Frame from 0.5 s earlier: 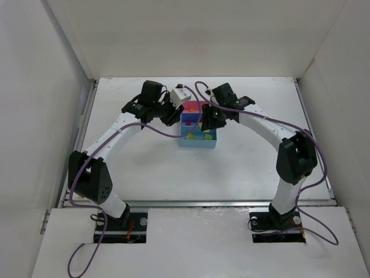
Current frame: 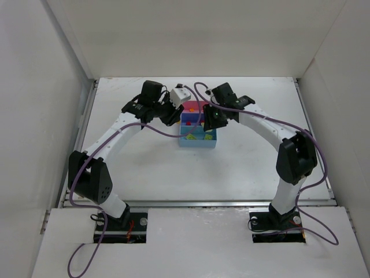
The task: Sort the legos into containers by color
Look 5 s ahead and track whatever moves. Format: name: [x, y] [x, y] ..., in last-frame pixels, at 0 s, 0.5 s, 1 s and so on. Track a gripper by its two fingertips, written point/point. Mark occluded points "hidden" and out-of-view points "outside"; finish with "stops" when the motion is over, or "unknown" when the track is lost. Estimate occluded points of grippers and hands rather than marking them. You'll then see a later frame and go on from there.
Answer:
long lime green lego: [206, 127] [202, 129] [197, 131] [198, 134] [201, 137] stops
small orange lego: [178, 122] [178, 121] [177, 121] [177, 121] hidden hidden [193, 109] [199, 111] stops
robot's left gripper: [176, 114]/[180, 119] [176, 114]/[180, 119] [176, 113]/[179, 118] [175, 113]/[178, 118] [176, 111]/[179, 116] [189, 98]/[193, 102] [191, 98]/[195, 102] [188, 96]/[198, 104] [145, 74]/[161, 78] [95, 86]/[118, 84] [96, 87]/[119, 84]
robot's right gripper: [205, 129]/[211, 128] [205, 129]/[211, 127] [199, 134]/[204, 132] [196, 135]/[204, 132] [201, 128]/[212, 125] [228, 112]/[240, 113] [229, 116]/[240, 117] [229, 117]/[240, 118] [260, 105]/[280, 112] [291, 102]/[312, 114] [294, 102]/[314, 116]

